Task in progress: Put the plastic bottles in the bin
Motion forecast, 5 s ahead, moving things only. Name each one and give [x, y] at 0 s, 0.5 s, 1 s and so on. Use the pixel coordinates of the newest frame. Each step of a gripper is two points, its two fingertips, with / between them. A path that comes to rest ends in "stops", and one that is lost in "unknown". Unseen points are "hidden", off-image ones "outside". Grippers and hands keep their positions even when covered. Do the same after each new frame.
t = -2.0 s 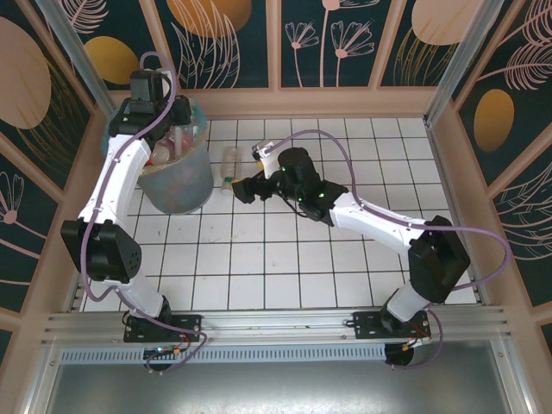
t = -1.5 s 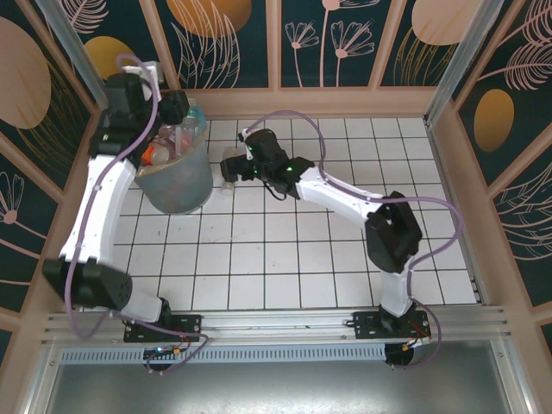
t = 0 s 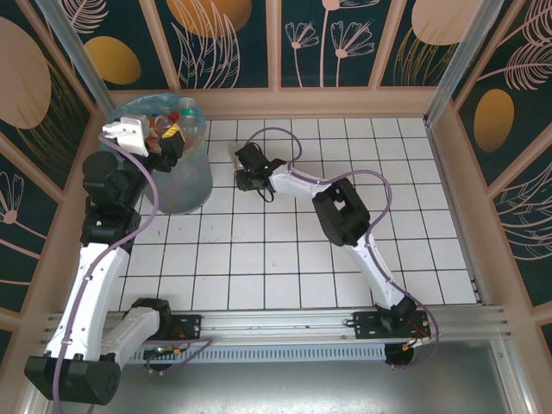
clear plastic bottle with white label: [240, 163] [253, 169] [246, 159] [239, 148] [235, 151] [220, 139] [177, 105] [150, 119] [156, 131] [164, 140] [175, 141]
robot's left gripper: [148, 120]/[175, 125] [168, 104]/[190, 107] [201, 101]/[216, 110] [223, 115]/[228, 139] [226, 129]/[229, 150] [216, 117]/[222, 133] [152, 87]/[170, 84] [123, 111]/[138, 102] [143, 128]/[157, 122] [114, 115]/[135, 105] [146, 104]/[153, 101]
robot's right gripper: [243, 181]/[251, 180] [255, 191]/[265, 190] [261, 169]/[268, 163] [247, 183]/[247, 173] [243, 187]/[239, 177] [242, 175]/[246, 152] [252, 164]/[273, 148] [261, 167]/[286, 150] [263, 171]/[288, 155] [259, 172]/[284, 157] [255, 171]/[280, 156]

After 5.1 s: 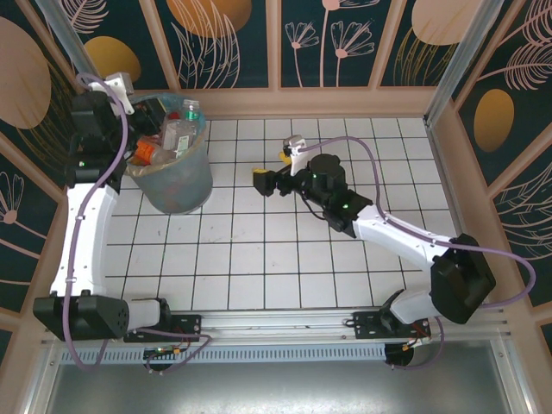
robot's left gripper: [151, 104]/[158, 102] [180, 120]/[185, 120] [178, 124]/[184, 124] [157, 101]/[172, 100] [205, 123]/[217, 126] [205, 173]/[216, 177] [182, 193]/[198, 193] [145, 198]/[166, 192] [139, 195]/[160, 189] [150, 185]/[172, 183] [153, 192]/[174, 190]
robot's right gripper: [254, 170]/[279, 156] [247, 173]/[272, 158] [247, 175]/[271, 161] [245, 172]/[269, 159] [250, 165]/[277, 153] [319, 142]/[351, 142] [368, 169]/[400, 175] [372, 193]/[402, 199] [375, 191]/[404, 196] stops

